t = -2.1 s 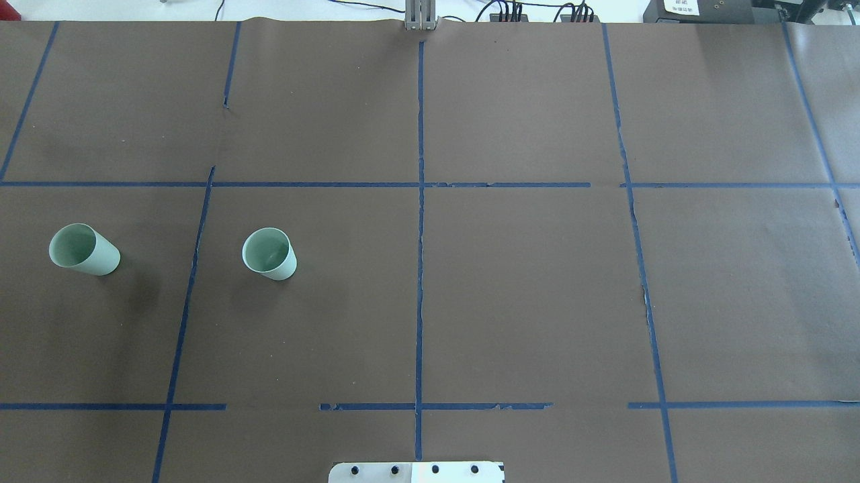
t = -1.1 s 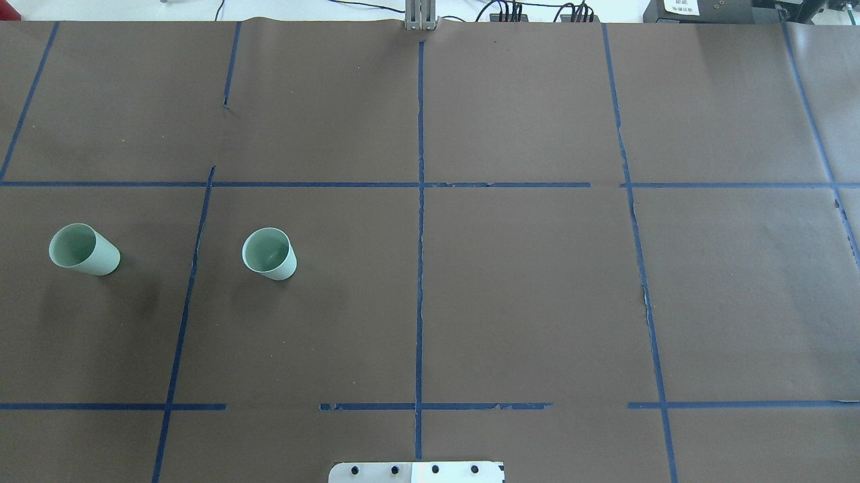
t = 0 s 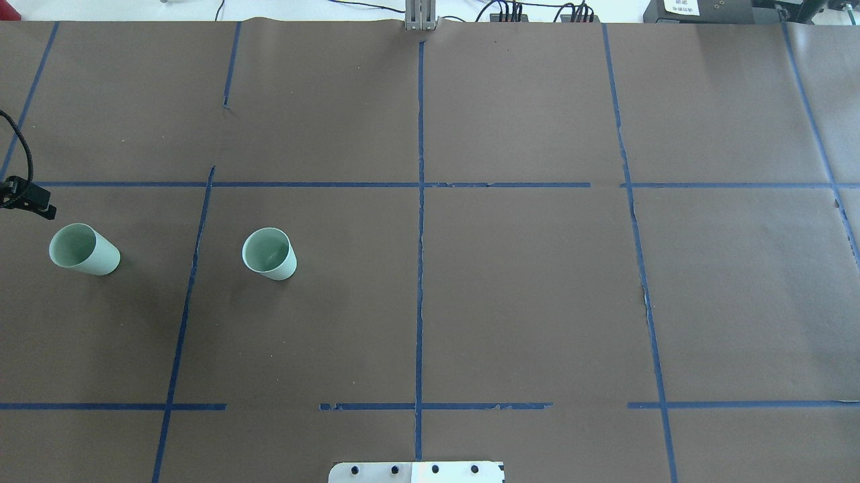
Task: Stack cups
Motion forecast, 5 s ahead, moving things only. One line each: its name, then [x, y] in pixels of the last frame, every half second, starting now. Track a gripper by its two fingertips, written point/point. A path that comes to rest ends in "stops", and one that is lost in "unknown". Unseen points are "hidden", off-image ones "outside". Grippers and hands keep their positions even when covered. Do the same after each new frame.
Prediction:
pale green cup: [83, 250] [83, 250] [83, 250] [86, 250] [77, 241] [98, 202] [144, 168] [233, 209] [245, 225] [250, 229] [261, 241]
robot's left gripper: outside/[49, 212] [13, 224]/[65, 224] [31, 238]/[79, 240] [52, 247]/[78, 248] [61, 244]/[62, 244] [26, 186]/[28, 186] [113, 172]/[115, 172] [209, 216]/[210, 216] [222, 235]/[223, 235] [228, 236]/[229, 235] [225, 236]/[235, 234]

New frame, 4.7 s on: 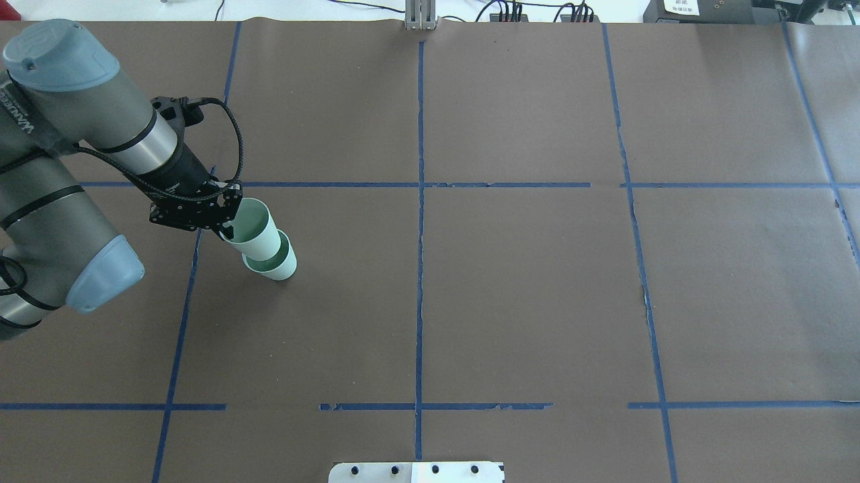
pale green cup: [251, 229] [266, 247] stops
robot's left gripper: [228, 235]/[230, 235] [219, 237]/[240, 231] [162, 202]/[217, 196] [28, 117]/[79, 130] outside outside outside outside stops

